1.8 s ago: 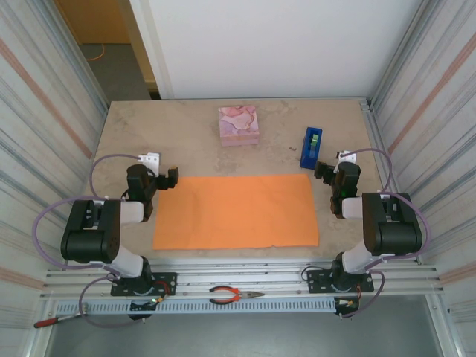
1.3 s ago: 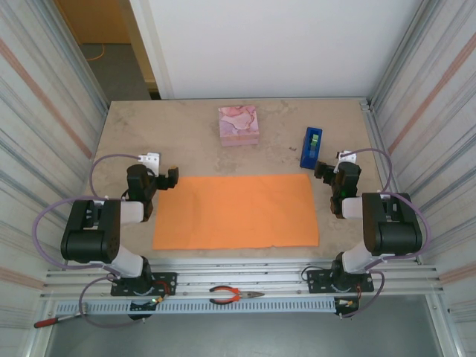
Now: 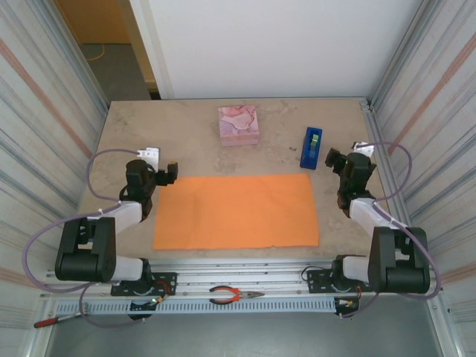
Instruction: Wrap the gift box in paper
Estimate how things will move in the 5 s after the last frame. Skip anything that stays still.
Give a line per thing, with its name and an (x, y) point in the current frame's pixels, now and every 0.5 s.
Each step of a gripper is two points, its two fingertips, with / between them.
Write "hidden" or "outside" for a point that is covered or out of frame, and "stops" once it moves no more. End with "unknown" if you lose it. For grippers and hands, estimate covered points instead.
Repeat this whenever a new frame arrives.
pink marbled gift box: (239, 126) (239, 126) (239, 126) (239, 126) (237, 130) (235, 135) (233, 146) (236, 180) (237, 203) (237, 202) (234, 200)
robot's left gripper: (146, 160)/(172, 162) (163, 137)/(189, 140) (197, 127)/(217, 125) (207, 131)/(222, 123) (216, 131)/(227, 124) (218, 136)/(227, 131) (213, 148)/(222, 144) (217, 183)/(228, 180) (215, 209)/(229, 206) (196, 192)/(211, 184) (194, 198)/(208, 190)
robot's right gripper: (338, 150)/(363, 160) (334, 121)/(355, 135) (278, 113)/(293, 121) (255, 116)/(266, 125) (249, 123)/(257, 131) (250, 133)/(254, 137) (246, 148)/(250, 151) (251, 189)/(257, 191) (247, 203)/(259, 206) (262, 186)/(274, 192) (267, 200)/(271, 202)

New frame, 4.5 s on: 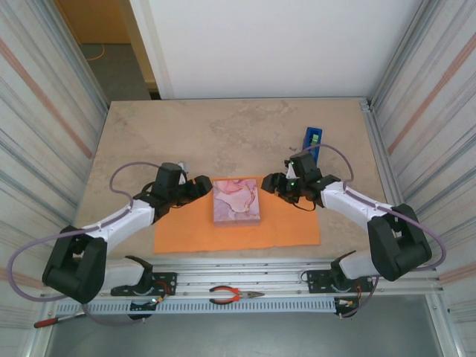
pink marbled gift box: (237, 202) (234, 200) (227, 189) (222, 177) (223, 175) (224, 174) stops
orange wrapping paper: (237, 214) (235, 212) (228, 199) (223, 186) stops
robot's left gripper: (196, 192)/(210, 185) (194, 198)/(208, 190) (183, 187)/(196, 177) (181, 168)/(195, 161) (184, 163)/(198, 156) (196, 177)/(209, 170) (205, 178)/(215, 173) stops
robot's right gripper: (262, 187)/(274, 193) (267, 200)/(271, 202) (257, 187)/(261, 189) (254, 168)/(258, 171) (248, 158)/(258, 164) (238, 171)/(249, 178) (239, 173)/(246, 176) stops

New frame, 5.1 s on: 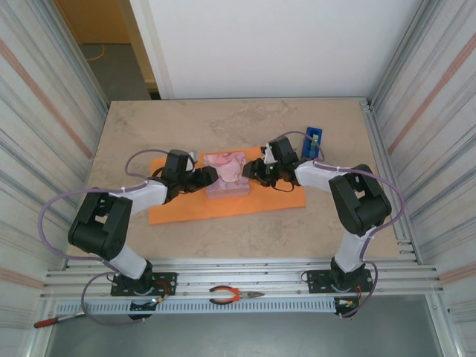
orange wrapping paper: (225, 184) (225, 184) (225, 184) (225, 184) (224, 184) (223, 184) (222, 184) (217, 184) (210, 183) (205, 182) (202, 182)
robot's left gripper: (206, 181)/(217, 176) (193, 172)/(206, 166) (193, 172)/(208, 166) (195, 174)/(210, 168) (196, 174)/(211, 168) (199, 174)/(217, 166) (247, 152)/(264, 137) (278, 124)/(291, 102) (280, 115)/(291, 92) (241, 106)/(251, 83) (184, 149)/(200, 132)
robot's right gripper: (242, 173)/(250, 178) (276, 170)/(285, 177) (298, 191)/(310, 200) (293, 195)/(303, 202) (295, 197)/(307, 204) (296, 199)/(302, 203) (289, 196)/(289, 197) (270, 184)/(271, 184) (256, 176)/(256, 176) (244, 175)/(245, 175) (231, 180)/(231, 180)

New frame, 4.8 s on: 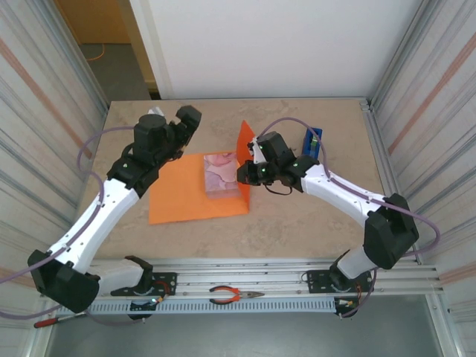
robot's left gripper: (186, 135)/(198, 113) (202, 155)/(219, 144) (219, 153)/(227, 149) (218, 161)/(219, 160) (210, 170)/(210, 169) (192, 167)/(207, 162) (196, 172)/(213, 167) (201, 176)/(212, 173) (207, 173)/(214, 171) (211, 173)/(218, 171) (213, 170)/(220, 168)
robot's right gripper: (237, 177)/(237, 177) (228, 184)/(228, 184) (226, 184)/(226, 184) (229, 176)/(241, 177) (230, 168)/(234, 169) (225, 179)/(226, 179) (224, 178)/(225, 178) (226, 176)/(227, 177) (247, 166)/(249, 166) (255, 162)/(255, 163) (238, 159)/(239, 159)

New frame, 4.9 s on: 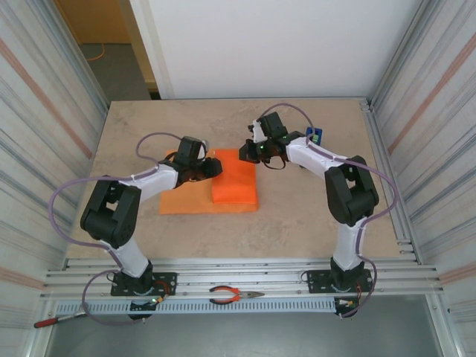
orange wrapping paper: (209, 181) (209, 181) (209, 181) (209, 181) (209, 181) (211, 180) (212, 179) (213, 178) (218, 176) (227, 175) (235, 176)
robot's left gripper: (213, 170)/(220, 168) (211, 170)/(219, 168) (166, 188)/(178, 179) (159, 201)/(173, 191) (158, 202)/(172, 192) (174, 191)/(188, 183) (169, 174)/(178, 168) (172, 181)/(173, 179) (181, 175)/(181, 175) (221, 170)/(221, 170) (239, 181)/(240, 181)

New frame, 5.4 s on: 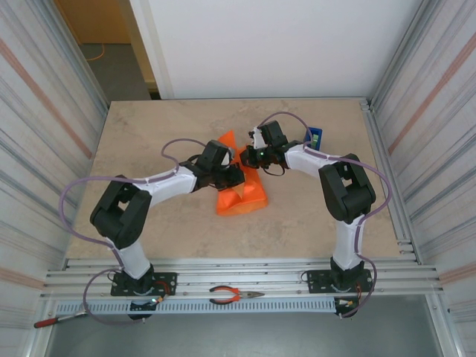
robot's left gripper: (244, 180)/(245, 180) (247, 181)/(247, 180) (248, 179)/(249, 179) (249, 179)/(249, 179) (249, 179)/(249, 179) (249, 179)/(249, 179) (249, 179)/(249, 179) (249, 179)/(250, 178) (244, 170)/(251, 167) (205, 165)/(213, 158) (215, 179)/(225, 172)
robot's right gripper: (238, 162)/(239, 163) (240, 161)/(240, 161) (249, 152)/(262, 158) (247, 151)/(265, 158) (243, 152)/(261, 158) (253, 153)/(270, 160) (244, 149)/(262, 155) (244, 159)/(260, 165) (248, 162)/(259, 167) stops

